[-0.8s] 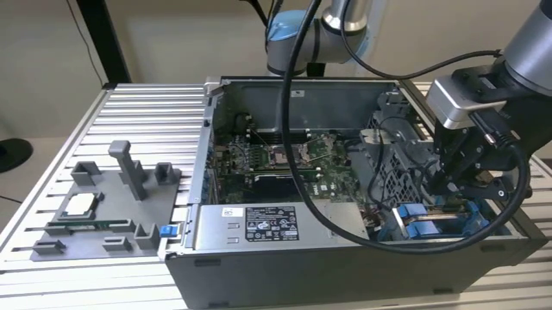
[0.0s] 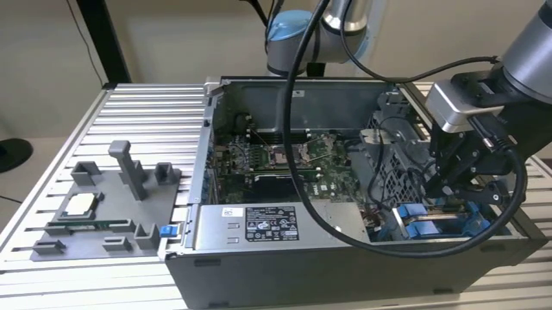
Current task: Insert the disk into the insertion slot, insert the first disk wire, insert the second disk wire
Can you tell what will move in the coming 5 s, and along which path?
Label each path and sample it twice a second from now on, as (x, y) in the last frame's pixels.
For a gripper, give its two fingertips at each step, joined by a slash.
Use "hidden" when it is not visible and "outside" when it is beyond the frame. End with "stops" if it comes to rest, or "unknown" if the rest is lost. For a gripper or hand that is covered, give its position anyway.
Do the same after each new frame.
gripper: (432, 191)/(432, 191) (430, 192)/(430, 192) (433, 193)/(433, 193) (437, 194)/(437, 194) (438, 196)/(438, 196) (440, 199)/(440, 199) (442, 199)/(442, 199) (442, 199)/(442, 199) (443, 200)/(443, 200) (442, 201)/(442, 201) (441, 203)/(441, 203)

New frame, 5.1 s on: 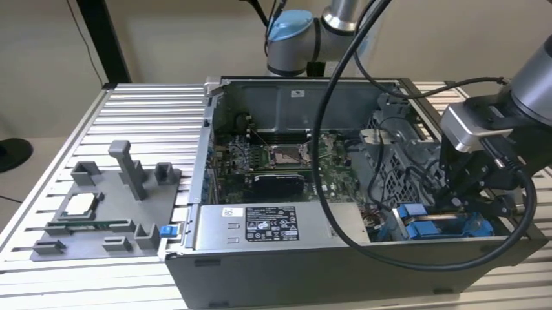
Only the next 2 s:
gripper: (440, 204)/(440, 204) (432, 171)/(464, 226) (438, 161)/(474, 216) (443, 153)/(481, 209) (447, 147)/(485, 204)

